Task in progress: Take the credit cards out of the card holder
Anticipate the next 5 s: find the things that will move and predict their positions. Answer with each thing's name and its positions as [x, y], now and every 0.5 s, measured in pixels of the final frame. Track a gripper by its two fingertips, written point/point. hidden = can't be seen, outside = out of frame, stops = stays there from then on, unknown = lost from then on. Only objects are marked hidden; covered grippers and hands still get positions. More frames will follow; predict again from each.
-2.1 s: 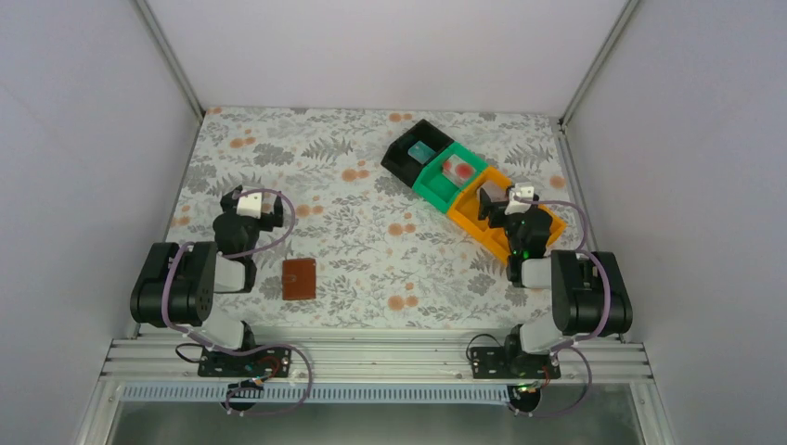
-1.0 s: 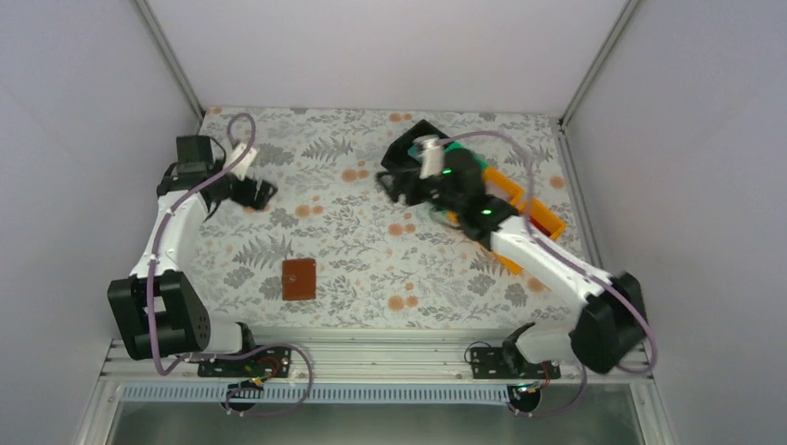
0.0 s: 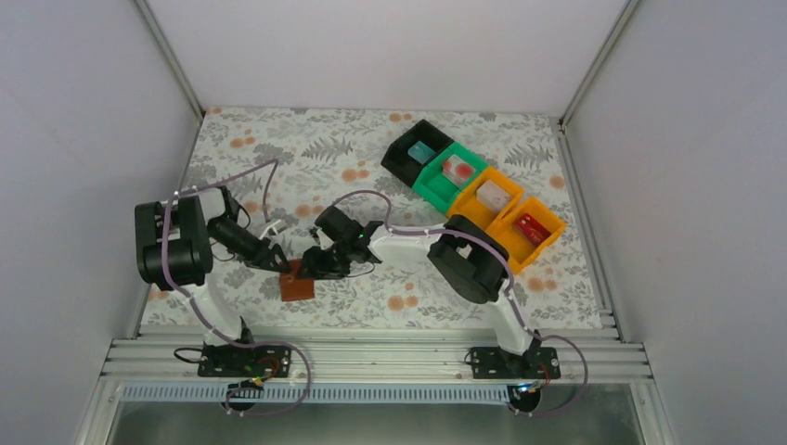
brown leather card holder: [296, 280] [298, 278] [304, 264] [309, 250] [314, 232] [322, 220] [326, 218] [326, 196] [325, 192] [332, 182] [335, 175]
robot's left gripper: [278, 269]/[289, 271] [285, 266]/[287, 267] [288, 254]/[288, 255] [293, 239]/[293, 240] [295, 223]/[296, 224] [303, 214]/[303, 215] [297, 197]/[307, 214] [301, 180]/[320, 202] [301, 181]/[314, 192] [274, 172]/[291, 182] [303, 158]/[319, 188]
robot's right gripper: [298, 276]/[314, 277] [302, 274]/[312, 276] [310, 263]/[314, 263] [315, 241]/[330, 237] [322, 231]/[339, 215] [321, 227]/[329, 211] [329, 216]/[330, 213] [323, 195]/[327, 194] [324, 194]/[328, 193] [319, 205]/[323, 204] [335, 168]/[340, 167]

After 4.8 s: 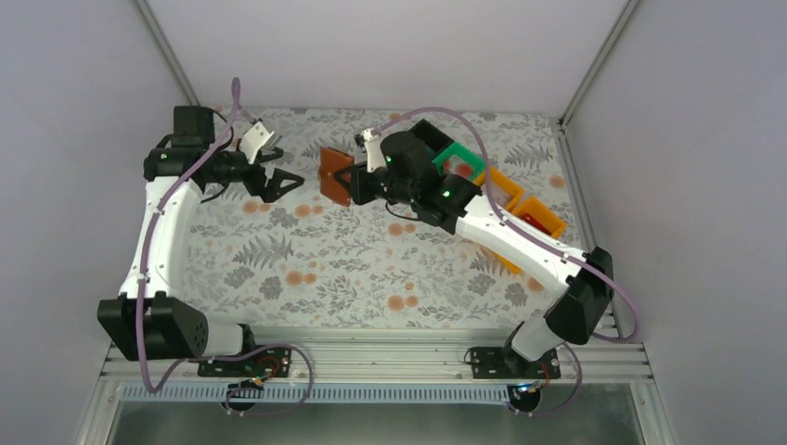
brown leather card holder: [336, 176] [333, 175] [328, 180] [324, 186] [322, 193] [321, 192] [315, 187] [308, 182] [312, 188] [329, 214] [334, 234]
robot's left gripper: [283, 154]/[303, 181] [312, 158]/[326, 181] [309, 167]/[313, 180] [300, 168]/[304, 182] [304, 179]/[306, 192] [304, 183]/[304, 184] [281, 166]/[281, 167] [278, 156]/[278, 157] [282, 160]/[283, 160] [297, 174]/[307, 215] [331, 201]/[329, 245]
robot's right gripper: [336, 176]/[340, 174] [332, 173]/[337, 171] [328, 181]/[331, 178] [326, 185]/[329, 182] [323, 194]/[326, 190] [327, 189]/[345, 174] [327, 183]/[355, 167] [310, 210]/[336, 188] [313, 199]/[316, 197] [342, 220]/[344, 219] [343, 232]/[346, 232]

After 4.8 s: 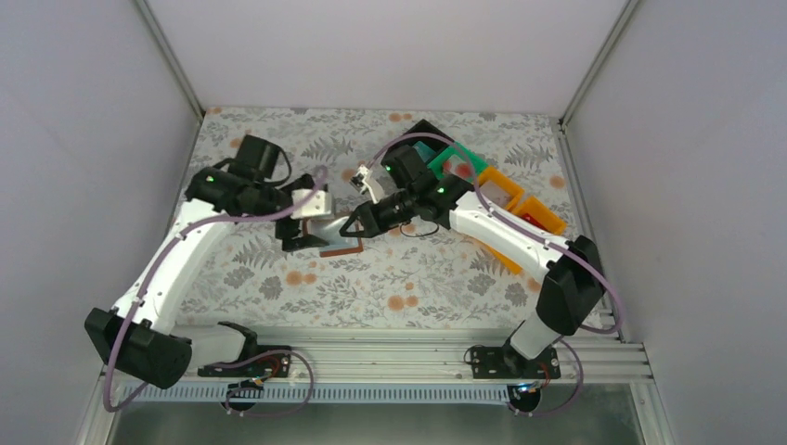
brown leather card holder: [332, 235] [338, 232] [345, 229] [346, 203] [342, 178] [345, 171] [347, 169] [336, 176] [334, 189] [332, 195] [330, 177]
robot's left gripper: [327, 199]/[326, 243] [330, 200]/[329, 230] [332, 216]/[332, 218] [325, 182]/[326, 184] [329, 177]/[330, 178] [322, 164]/[328, 186] [327, 148]/[346, 185] [304, 140]/[328, 171] [322, 178]/[323, 181] [325, 183]/[325, 184] [323, 165]/[323, 166]
robot's right gripper: [342, 232]/[345, 232] [345, 229]/[348, 228] [346, 228]/[349, 228] [360, 204]/[379, 190] [359, 195]/[371, 182] [362, 192]/[364, 190] [354, 189]/[357, 189] [349, 194]/[352, 193] [352, 204]/[354, 202] [360, 213]/[371, 195] [348, 220]/[361, 194]

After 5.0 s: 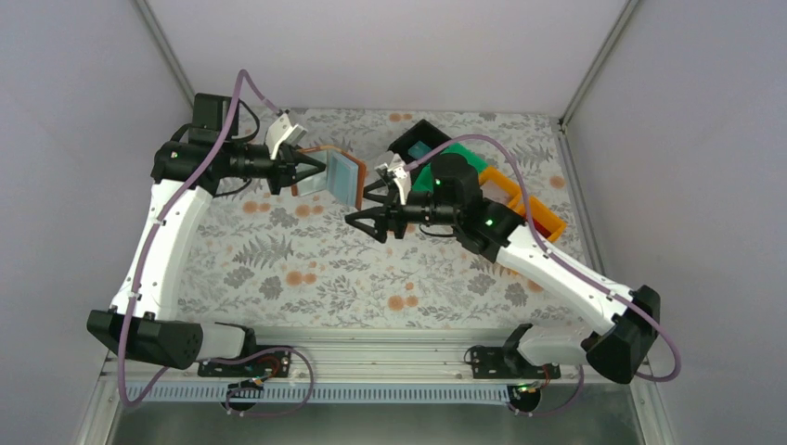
brown leather card holder: [330, 176] [334, 178] [336, 181] [332, 177] [336, 178] [337, 179] [337, 181] [337, 182] [340, 183] [343, 188] [347, 193]
robot's left gripper: [323, 165]/[323, 166] [325, 167]/[325, 168] [327, 171]/[327, 172] [325, 167]/[325, 168] [326, 170]/[327, 171] [327, 174]/[327, 175] [326, 175]/[327, 176] [328, 177]/[328, 178] [329, 172]/[333, 186] [335, 189]/[335, 194] [337, 197]/[337, 200]
robot's right gripper: [346, 219]/[359, 194] [352, 200]/[359, 190] [347, 197]/[359, 182] [348, 197]/[358, 182] [351, 188]/[357, 182] [348, 187]/[356, 179] [360, 192]/[368, 181] [358, 191]/[366, 183] [351, 195]/[353, 192] [350, 201]/[352, 198] [356, 206]/[362, 192]

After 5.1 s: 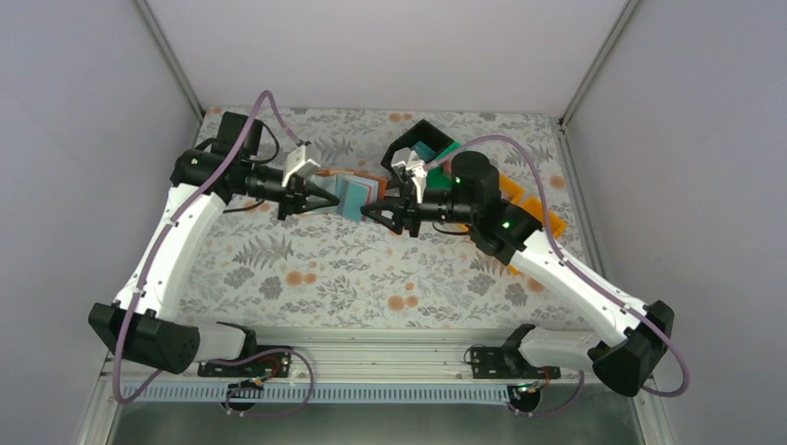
brown leather card holder: [348, 194] [348, 194] [348, 195] [348, 191] [344, 180] [337, 168] [330, 166] [323, 166] [336, 159] [350, 152] [351, 147]
robot's left gripper: [338, 197]/[338, 200] [338, 198]/[338, 200] [337, 201]/[337, 204] [337, 197]/[337, 200] [321, 158]/[339, 190] [313, 159]/[337, 186] [315, 161]/[341, 185] [293, 152]/[321, 177] [272, 155]/[300, 177] [310, 148]/[337, 183] [321, 138]/[346, 175]
robot's right gripper: [362, 209]/[368, 193] [368, 209]/[371, 201] [369, 208]/[373, 199] [360, 208]/[361, 204] [371, 176]/[374, 176] [362, 188]/[366, 188] [335, 186]/[339, 186] [334, 181]/[337, 181] [353, 174]/[357, 173] [353, 167]/[356, 167] [350, 163]/[353, 164]

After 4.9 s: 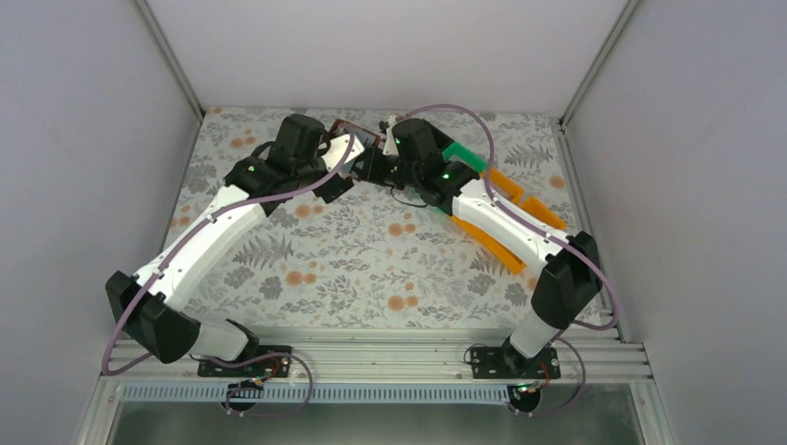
brown leather card holder: [353, 146] [344, 149] [337, 163] [334, 175] [337, 182] [335, 180] [333, 176] [333, 177] [334, 181] [337, 187] [337, 193]
robot's left gripper: [323, 140]/[348, 178] [317, 132]/[338, 160] [296, 138]/[319, 170] [313, 166]/[319, 182] [317, 182]/[318, 185] [317, 181]/[318, 188] [316, 182]/[316, 184] [311, 174]/[312, 175] [318, 188]/[318, 190] [323, 194]/[323, 196] [324, 195]/[324, 202]
robot's right gripper: [351, 164]/[353, 165] [349, 165]/[351, 166] [347, 179]/[350, 178] [351, 190]/[354, 188] [357, 198]/[358, 196] [357, 198]/[359, 196] [363, 195]/[373, 182] [331, 200]/[337, 190] [339, 189]/[342, 181] [333, 195]/[334, 194] [340, 198]/[340, 197]

